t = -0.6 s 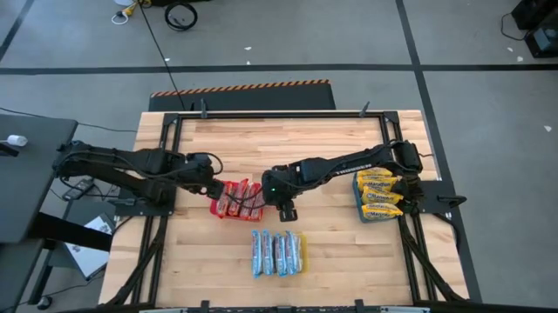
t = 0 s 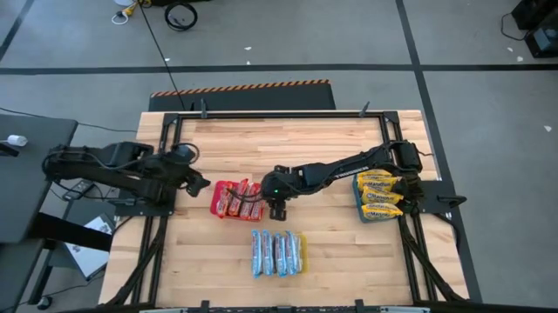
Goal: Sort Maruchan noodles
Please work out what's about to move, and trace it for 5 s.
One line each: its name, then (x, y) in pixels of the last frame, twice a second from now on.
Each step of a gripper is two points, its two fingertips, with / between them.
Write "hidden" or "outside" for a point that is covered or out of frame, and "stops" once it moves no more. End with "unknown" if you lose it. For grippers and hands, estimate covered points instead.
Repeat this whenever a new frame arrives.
red tray of red noodle packets: (237, 201) (229, 199) (222, 198) (221, 198) (221, 197) (209, 198) (194, 200) stops
robot's left gripper: (201, 175)/(212, 183) (203, 176)/(215, 184) (191, 179)/(201, 184) (198, 183)/(201, 184) (187, 179)/(192, 181) (196, 162)/(199, 166) (198, 159)/(201, 164) (214, 160)/(214, 161) (213, 152)/(213, 153) (213, 159)/(214, 160) (213, 170)/(213, 172)
robot's right gripper: (267, 202)/(268, 192) (246, 192)/(249, 183) (262, 194)/(263, 184) (268, 198)/(269, 189) (253, 183)/(255, 174) (240, 201)/(243, 192) (231, 199)/(233, 191) (272, 190)/(272, 188) (328, 175)/(328, 174) (368, 176)/(367, 175) (366, 181)/(365, 180)

